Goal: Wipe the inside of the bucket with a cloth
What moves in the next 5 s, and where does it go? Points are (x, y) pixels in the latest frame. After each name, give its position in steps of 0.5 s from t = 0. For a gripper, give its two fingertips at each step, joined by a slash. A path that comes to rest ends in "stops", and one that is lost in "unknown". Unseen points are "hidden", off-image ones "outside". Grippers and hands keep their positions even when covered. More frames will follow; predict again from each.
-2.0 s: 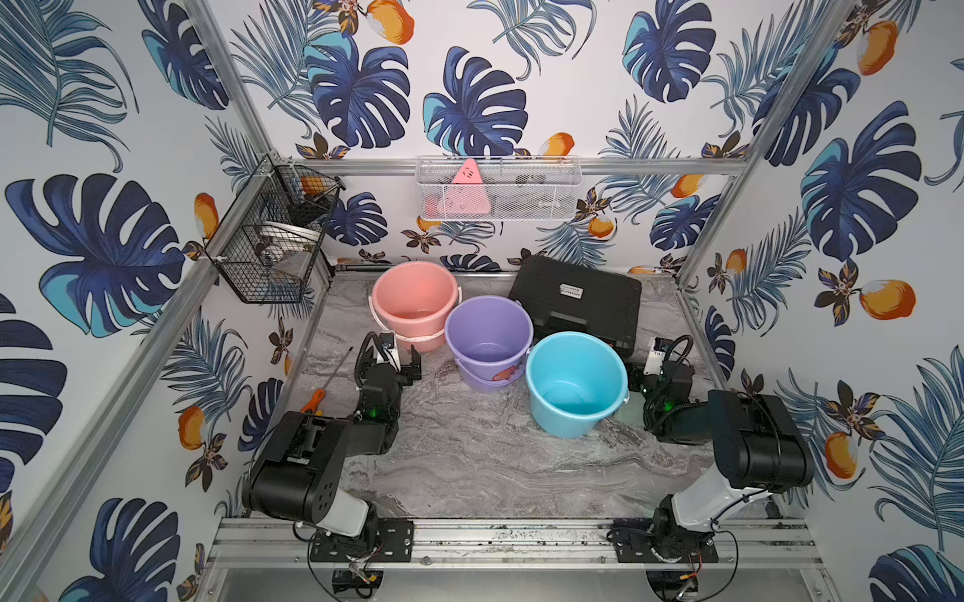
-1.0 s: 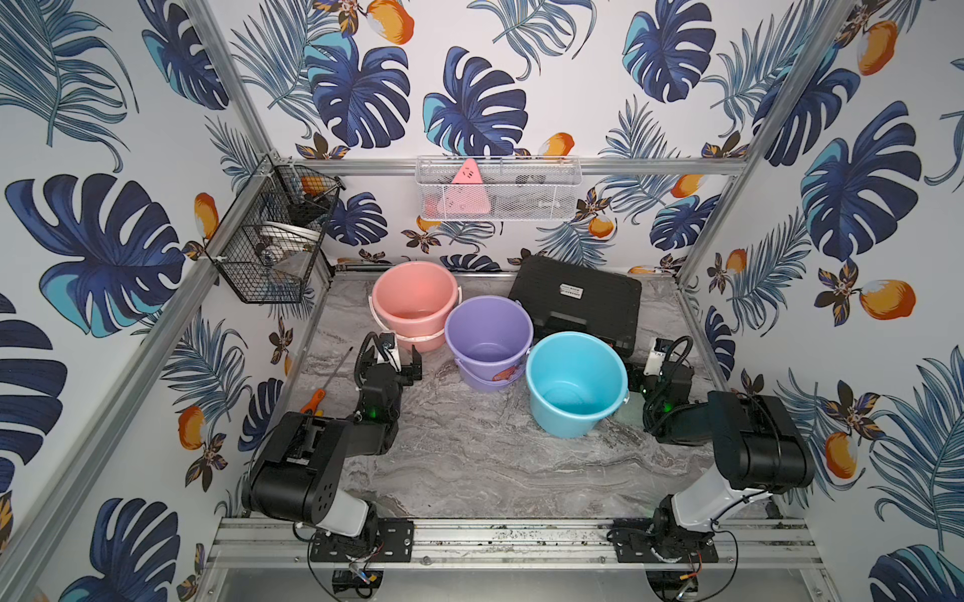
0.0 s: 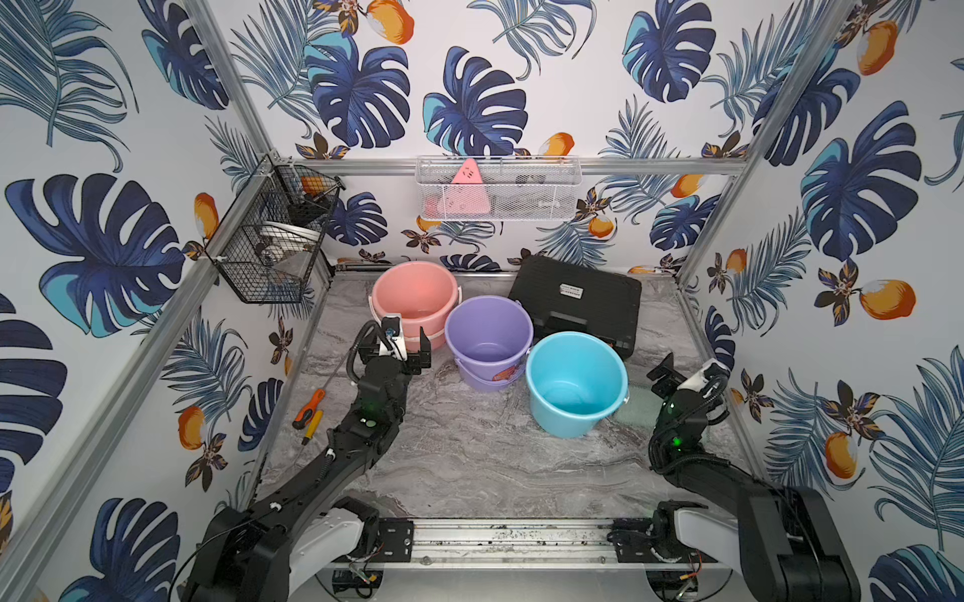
blue bucket: (577, 384) (577, 384) (577, 384) (577, 384) (578, 385) (581, 387) (583, 389) (584, 394) stops
robot's left gripper: (378, 329)/(422, 329) (430, 329)/(473, 330) (495, 381)/(540, 388) (512, 392)/(556, 391) (524, 393)/(559, 391) (526, 392)/(550, 390) (533, 389)/(547, 388) (540, 387)/(544, 386) (537, 383)/(542, 383) (539, 382)/(544, 382) (543, 374)/(548, 374)
robot's right gripper: (670, 356)/(706, 380) (685, 348)/(718, 379) (669, 357)/(701, 387) (656, 369)/(687, 398) (643, 376)/(673, 404) (636, 387)/(665, 415) (637, 392)/(667, 420) (635, 400)/(664, 429) (646, 394)/(677, 422) (647, 401)/(679, 428) (654, 412)/(672, 425)

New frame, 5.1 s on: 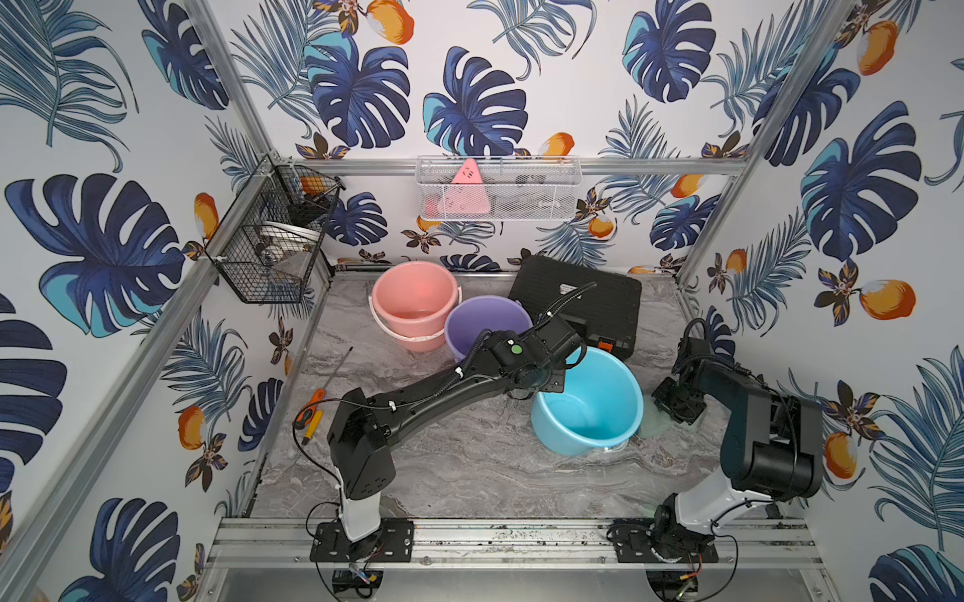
blue bucket: (587, 400) (587, 397) (587, 395) (590, 389) (593, 383) (593, 379) (593, 375) (599, 366) stops
pale green cloth: (660, 411) (665, 391) (670, 370) (654, 360) (620, 366) (599, 377) (597, 393) stops
robot's left gripper: (544, 374)/(549, 375) (549, 372)/(553, 372) (552, 372)/(557, 373) (551, 362)/(555, 363) (556, 362)/(560, 362) (554, 360)/(559, 360) (551, 356)/(556, 356) (559, 352)/(563, 352) (568, 357)/(573, 357) stops
robot's right gripper: (658, 413)/(668, 421) (655, 405)/(656, 406) (672, 365)/(673, 366) (655, 355)/(656, 356) (602, 370)/(604, 370) (596, 378)/(598, 378) (596, 393)/(598, 393) (596, 396)/(598, 396) (570, 404)/(572, 405) (573, 387)/(575, 387) (607, 388)/(609, 388)

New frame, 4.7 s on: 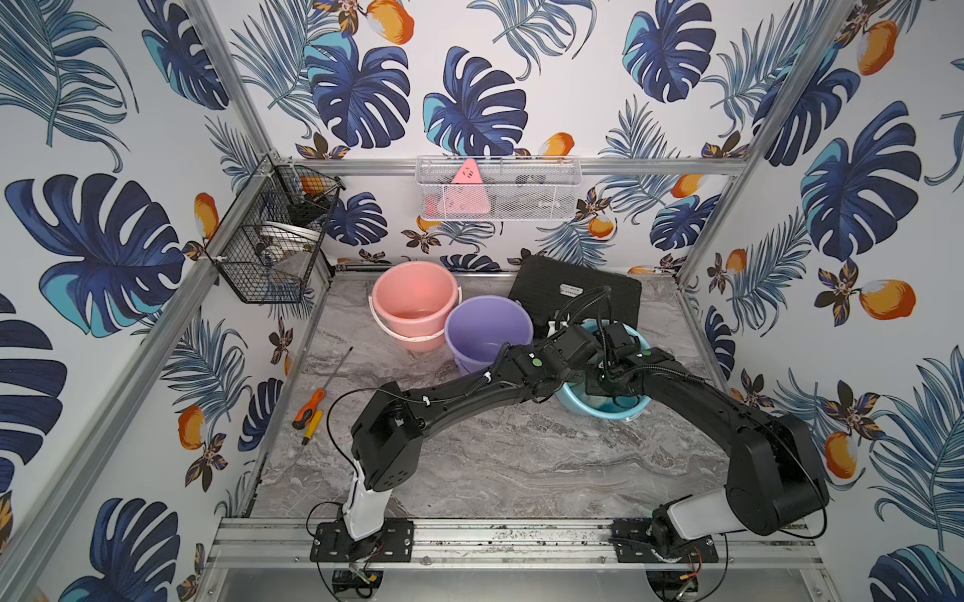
robot's left gripper: (564, 358)/(568, 358) (567, 356)/(571, 356) (555, 360)/(560, 360) (547, 358)/(552, 358) (548, 357)/(553, 358) (551, 358)/(556, 358) (549, 359)/(554, 360) (544, 360)/(548, 360) stops
robot's right gripper: (596, 385)/(597, 385) (604, 394)/(605, 394) (561, 383)/(562, 384) (552, 378)/(553, 378) (583, 386)/(585, 387) (602, 390)/(604, 390) (560, 391)/(561, 392) (568, 395)/(570, 395) (612, 378)/(614, 378) (588, 402)/(590, 402) (558, 403)/(559, 404)

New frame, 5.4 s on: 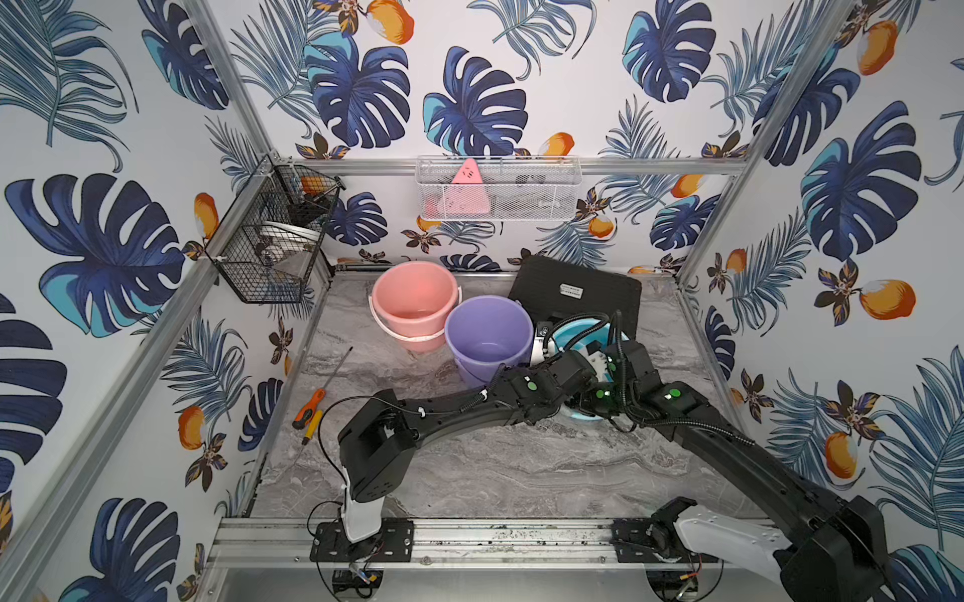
blue bucket: (589, 367) (590, 365) (592, 362) (593, 364) (594, 376) (595, 385) (594, 390) (594, 395) (593, 395) (591, 391) (590, 387)
pale green cloth: (587, 390) (596, 401) (588, 415) (593, 421) (597, 397) (590, 384) (581, 390) (573, 396) (572, 399) (576, 400) (580, 400)
robot's left gripper: (540, 360)/(545, 360) (539, 358)/(544, 358) (542, 356)/(547, 356) (545, 351)/(550, 351) (549, 359)/(553, 360) (558, 373)/(563, 374) (556, 380)/(561, 380) (551, 379)/(555, 379) (549, 374)/(554, 375) stops
robot's right gripper: (556, 398)/(557, 399) (612, 408)/(615, 409) (588, 422)/(590, 423) (590, 440)/(592, 441) (603, 386)/(605, 386) (582, 368)/(584, 369) (563, 365)/(565, 365) (551, 377)/(552, 378) (546, 391)/(548, 391) (572, 383)/(574, 383) (568, 398)/(570, 398)

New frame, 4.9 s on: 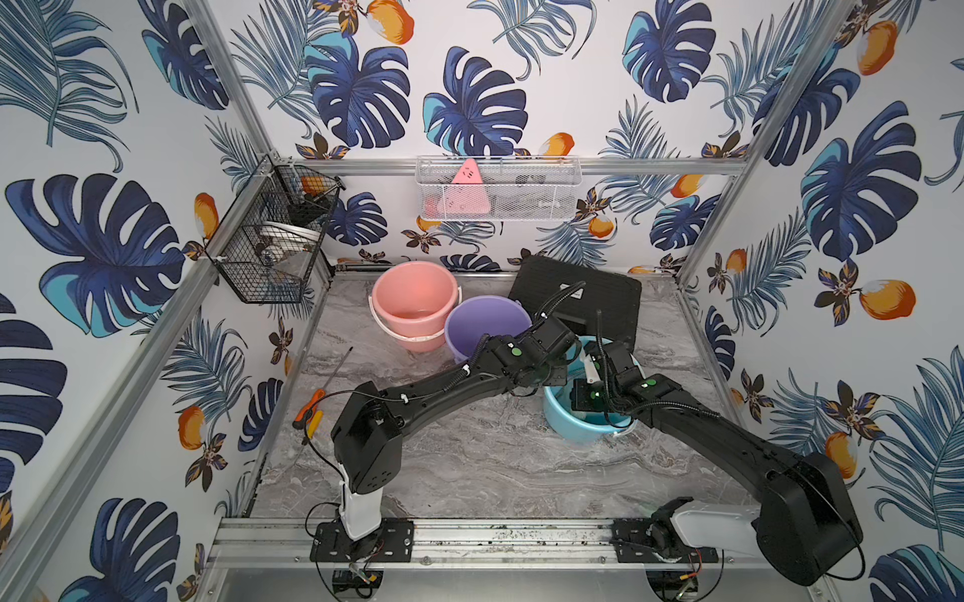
blue bucket: (590, 388) (589, 382) (583, 376) (579, 385) (582, 384) (584, 382) (584, 378) (587, 375) (588, 371) (588, 360) (595, 353)
pale green cloth: (580, 400) (579, 398) (572, 393) (566, 392) (569, 381) (572, 370) (564, 369) (578, 363) (573, 361) (591, 358) (607, 376)
robot's left gripper: (549, 369)/(554, 369) (551, 367)/(556, 366) (542, 366)/(547, 365) (534, 368)/(539, 368) (534, 367)/(539, 367) (542, 369)/(547, 369) (541, 366)/(546, 366) (543, 359)/(548, 359) (545, 357)/(550, 357) (544, 340)/(549, 340) (550, 333)/(555, 333)
robot's right gripper: (570, 397)/(571, 397) (568, 395)/(570, 396) (542, 403)/(544, 404) (535, 400)/(537, 400) (544, 362)/(546, 362) (577, 349)/(579, 349) (543, 353)/(544, 354) (586, 336)/(588, 337) (564, 332)/(566, 333) (603, 329)/(604, 329) (615, 357)/(617, 358)

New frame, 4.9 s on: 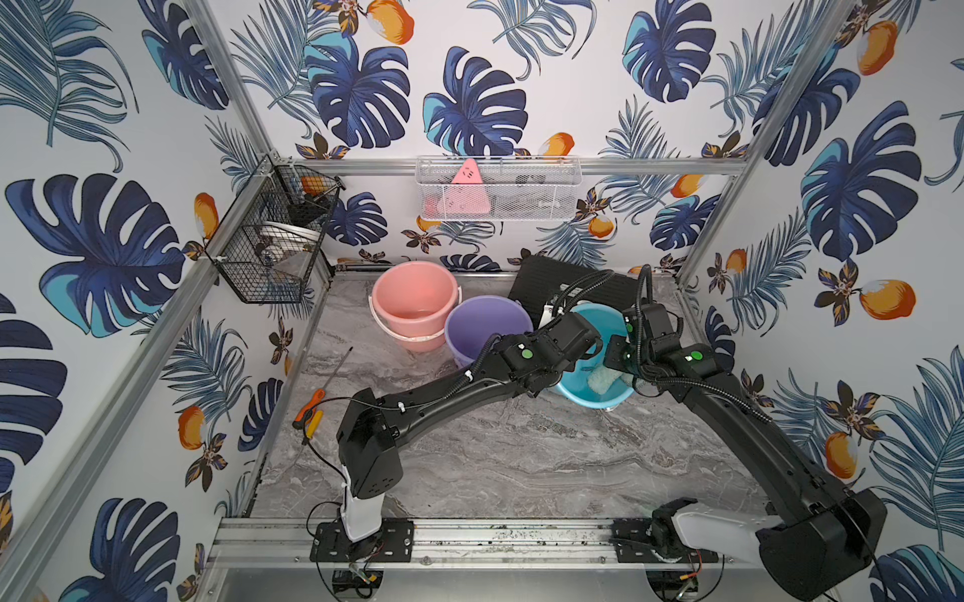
pale green cloth: (605, 373) (614, 388) (674, 378) (657, 376) (617, 378) (595, 378) (599, 381) (602, 383) (598, 383) (593, 383) (584, 378)
robot's right gripper: (615, 351)/(617, 352) (622, 381)/(623, 382) (692, 375)/(694, 377) (632, 355)/(634, 356) (612, 361)/(614, 361) (605, 364)/(606, 364) (600, 372)/(602, 372) (603, 382)/(605, 382) (595, 392)/(597, 392) (568, 393)/(570, 393) (553, 376)/(555, 377)

